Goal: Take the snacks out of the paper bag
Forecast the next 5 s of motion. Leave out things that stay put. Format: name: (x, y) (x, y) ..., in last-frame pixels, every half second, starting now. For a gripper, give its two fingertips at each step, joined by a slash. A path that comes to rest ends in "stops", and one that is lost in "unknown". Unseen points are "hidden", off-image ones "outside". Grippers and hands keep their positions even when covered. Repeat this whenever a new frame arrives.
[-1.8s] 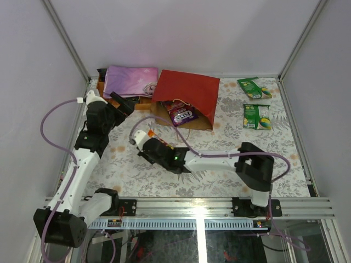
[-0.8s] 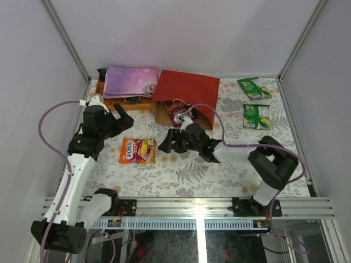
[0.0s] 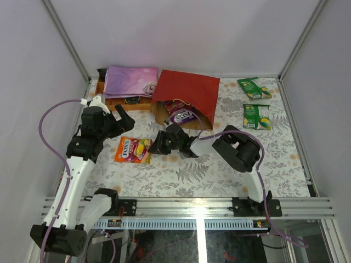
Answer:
orange Fox's candy packet: (133, 150) (121, 137) (110, 126) (107, 125) stops
robot's left gripper: (117, 128)/(135, 121) (117, 124)/(135, 118) (116, 118)/(134, 111) (116, 118)/(134, 112) (114, 126)/(132, 118) (123, 140)/(134, 134) (121, 144)/(132, 139) (116, 137)/(126, 131) (120, 141)/(129, 135) (121, 129)/(129, 123) (127, 121)/(140, 114)
robot's right gripper: (148, 151)/(151, 151) (139, 142)/(139, 142) (122, 128)/(122, 128) (120, 128)/(120, 128) (126, 135)/(137, 137) (151, 154)/(161, 151) (156, 146)/(166, 139) (159, 144)/(169, 137) (166, 144)/(176, 137) (175, 134)/(188, 131) (172, 130)/(180, 137)

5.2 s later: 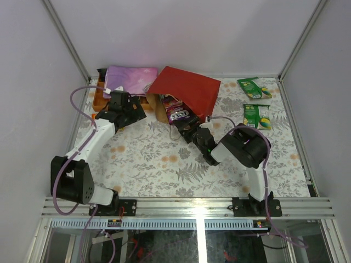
red paper bag: (184, 97) (191, 99) (193, 99) stops
purple Fox's candy packet: (176, 108) (185, 112) (188, 112) stops
robot's left gripper: (131, 122)/(145, 115) (143, 120)/(157, 115) (146, 113)/(163, 110) (149, 90)/(163, 84) (159, 99)/(172, 93) (165, 98)/(170, 96) (166, 97)/(166, 97) (166, 98)/(166, 98) (165, 98)/(165, 98) (153, 88)/(168, 83) (150, 82)/(166, 78)
robot's right gripper: (174, 120)/(179, 129) (199, 105)/(203, 115) (203, 104)/(207, 113) (190, 110)/(195, 118) (193, 112)/(198, 121) (194, 109)/(198, 118) (194, 116)/(198, 122) (194, 117)/(197, 123) (190, 120)/(194, 127) (195, 124)/(202, 135) (200, 128)/(203, 139)

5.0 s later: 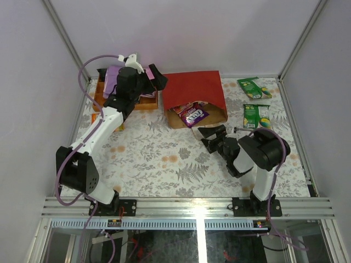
purple Fox's candy packet: (190, 112) (190, 112) (189, 112) (189, 112) (191, 111) (185, 130) (170, 147) (159, 160) (162, 162) stops
robot's left gripper: (150, 82)/(166, 78) (149, 83)/(165, 79) (146, 84)/(163, 80) (146, 84)/(162, 80) (145, 84)/(161, 80) (140, 83)/(157, 78) (139, 83)/(156, 78) stops
robot's right gripper: (199, 128)/(202, 138) (197, 116)/(201, 125) (193, 118)/(197, 125) (192, 119)/(193, 121) (196, 118)/(196, 118) (198, 122)/(198, 122) (163, 136)/(163, 136) (171, 161)/(171, 161) (185, 141)/(195, 144) (189, 117)/(194, 123) (190, 106)/(193, 112)

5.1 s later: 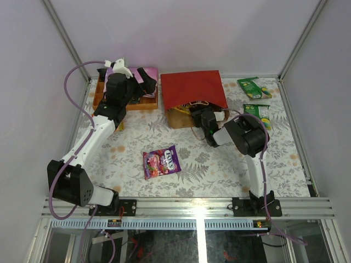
yellow M&M's packet: (183, 108) (182, 107) (185, 110) (164, 114) (143, 118) (131, 114) (139, 117) stops
robot's left gripper: (138, 85)/(154, 80) (138, 85)/(154, 80) (138, 85)/(154, 81) (135, 86)/(153, 82) (126, 82)/(142, 75) (113, 74)/(129, 64) (114, 76)/(129, 66) (114, 76)/(130, 66) (114, 76)/(130, 66) (116, 86)/(129, 77) (126, 114)/(130, 111)
robot's right gripper: (191, 108)/(193, 114) (188, 106)/(190, 112) (190, 113)/(190, 113) (194, 124)/(194, 124) (154, 122)/(154, 122) (131, 109)/(131, 109) (142, 116)/(142, 116) (145, 116)/(146, 116) (137, 119)/(151, 122) (149, 130)/(163, 126) (164, 139)/(179, 135)

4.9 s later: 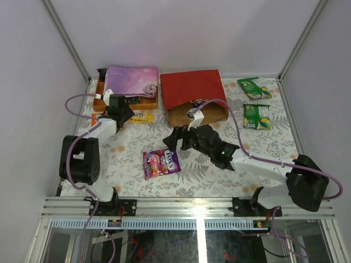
robot's left gripper: (125, 115)/(130, 112) (132, 113)/(133, 113) (132, 114)/(132, 114) (132, 106)/(144, 101) (127, 116)/(143, 113) (130, 116)/(147, 114) (132, 117)/(148, 116) (128, 117)/(145, 117) (126, 117)/(143, 117) (131, 93)/(149, 91) (158, 88)/(169, 100)
robot's right gripper: (164, 139)/(178, 135) (166, 140)/(181, 136) (167, 142)/(181, 137) (167, 142)/(181, 138) (168, 142)/(182, 138) (168, 143)/(182, 139) (168, 143)/(182, 139) (166, 140)/(181, 135) (169, 140)/(184, 136) (181, 138)/(195, 139) (181, 131)/(190, 139)

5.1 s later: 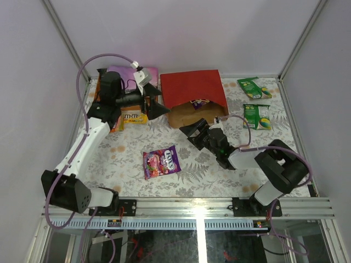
blue Doritos bag: hidden hidden hidden hidden hidden (189, 99) (191, 107) (195, 123) (211, 131) (207, 148) (200, 154)
small dark purple snack packet: (200, 102) (200, 102) (200, 101) hidden hidden (193, 104) hidden hidden (193, 108) stops
robot's left gripper: (163, 93)/(170, 108) (162, 86)/(172, 97) (157, 84)/(170, 91) (157, 84)/(170, 91) (158, 85)/(171, 91) (156, 84)/(170, 90) (154, 83)/(168, 87) (152, 83)/(167, 86) (151, 83)/(166, 85) (150, 82)/(165, 84) (148, 82)/(164, 84)
robot's right gripper: (181, 128)/(188, 137) (188, 109)/(192, 119) (187, 99)/(190, 109) (191, 94)/(193, 105) (190, 98)/(190, 98) (193, 91)/(193, 91) (196, 94)/(196, 94) (197, 104)/(197, 104) (215, 122)/(215, 122) (199, 147)/(200, 147) (178, 134)/(191, 134)

